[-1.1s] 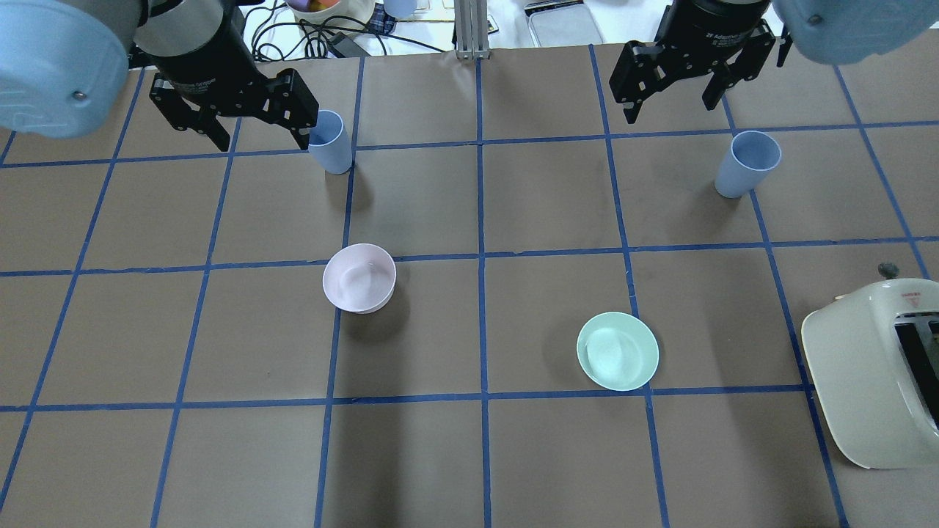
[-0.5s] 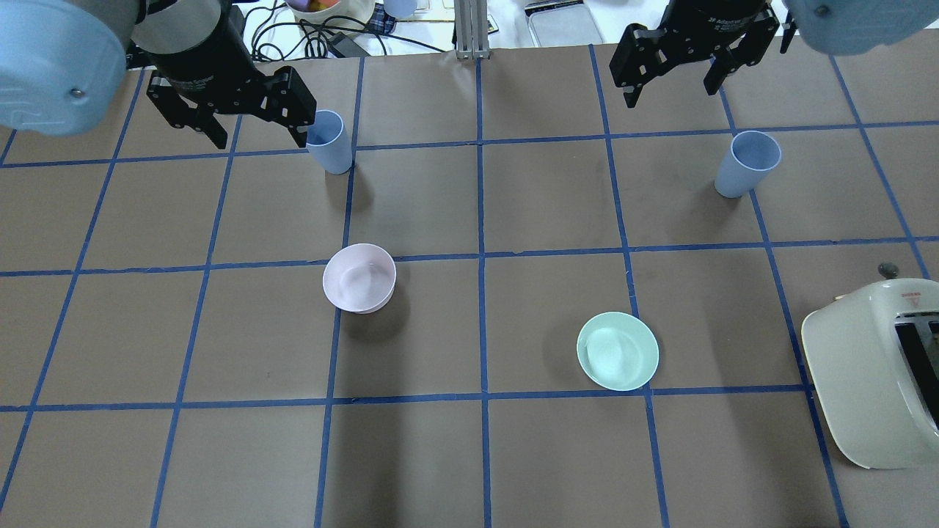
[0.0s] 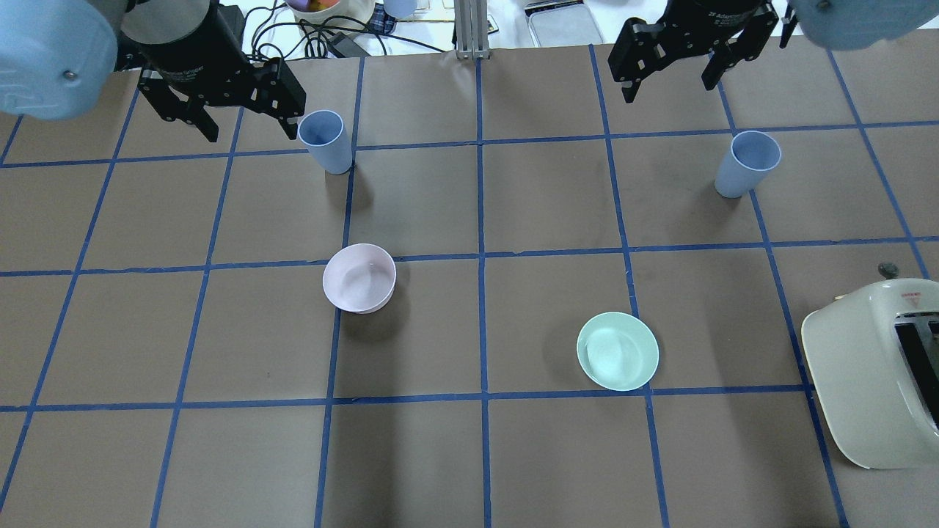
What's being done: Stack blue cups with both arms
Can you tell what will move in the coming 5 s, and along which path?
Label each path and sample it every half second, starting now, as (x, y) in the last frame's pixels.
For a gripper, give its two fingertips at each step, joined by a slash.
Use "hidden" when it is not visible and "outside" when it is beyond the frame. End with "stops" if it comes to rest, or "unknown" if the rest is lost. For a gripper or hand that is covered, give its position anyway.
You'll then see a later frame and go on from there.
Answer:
blue cup: (327, 142) (327, 142) (327, 142) (327, 142) (343, 140) (380, 136) (445, 155) (475, 181) (481, 189) stops
blue cup: (747, 163) (747, 163) (747, 163) (747, 163) (747, 163) (747, 163) (747, 163) (750, 153) (725, 129) (653, 114) (559, 124)
robot's left gripper: (221, 136)/(293, 133) (254, 108)/(316, 105) (289, 91)/(342, 90) (312, 121)/(358, 121) (333, 130)/(346, 130) (384, 120)/(386, 120) (472, 142)/(474, 141) (496, 169)/(499, 169) (460, 158)/(503, 155) (391, 121)/(455, 117) (325, 117)/(397, 111)
robot's right gripper: (629, 97)/(702, 86) (636, 92)/(708, 82) (678, 86)/(742, 80) (725, 112)/(781, 109) (753, 128)/(807, 126) (746, 155)/(797, 153) (751, 166)/(783, 166) (769, 160)/(772, 160) (757, 127)/(759, 126) (677, 111)/(680, 111) (577, 124)/(580, 124)

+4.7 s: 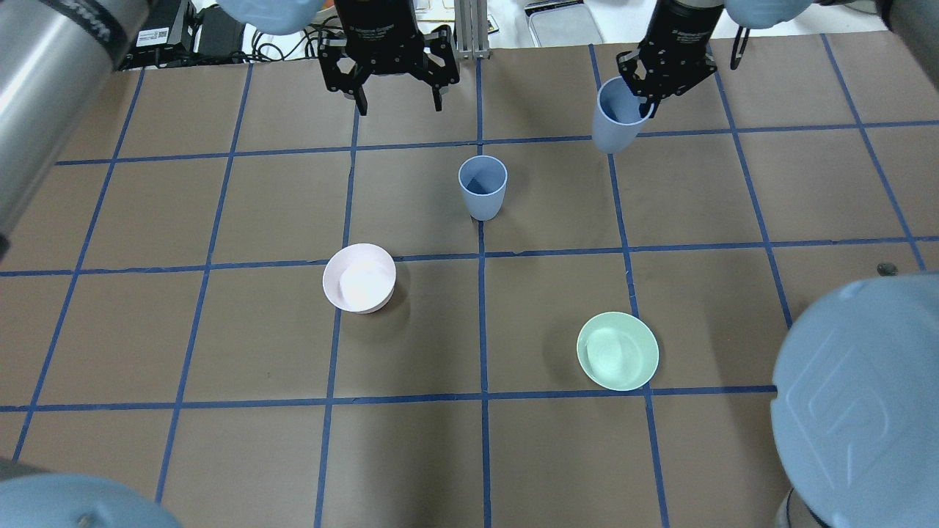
blue cup: (621, 114) (531, 128) (490, 150) (482, 157) (481, 162) (480, 172) stops
robot's left gripper: (369, 112)/(436, 107) (308, 119)/(380, 112) (283, 116)/(355, 108) (281, 115)/(353, 107) (281, 116)/(353, 108) (281, 115)/(353, 107) (281, 116)/(353, 108) (282, 116)/(353, 109) (281, 115)/(353, 107) (281, 110)/(353, 103) (285, 105)/(355, 101)
robot's right gripper: (645, 115)/(648, 115) (553, 130)/(556, 130) (511, 153)/(514, 153) (506, 163)/(509, 163) (503, 161)/(505, 161) (497, 160)/(511, 162) (517, 120)/(574, 122) (616, 104)/(683, 94) (634, 135)/(706, 124) (619, 111)/(691, 103) (618, 108)/(691, 102)

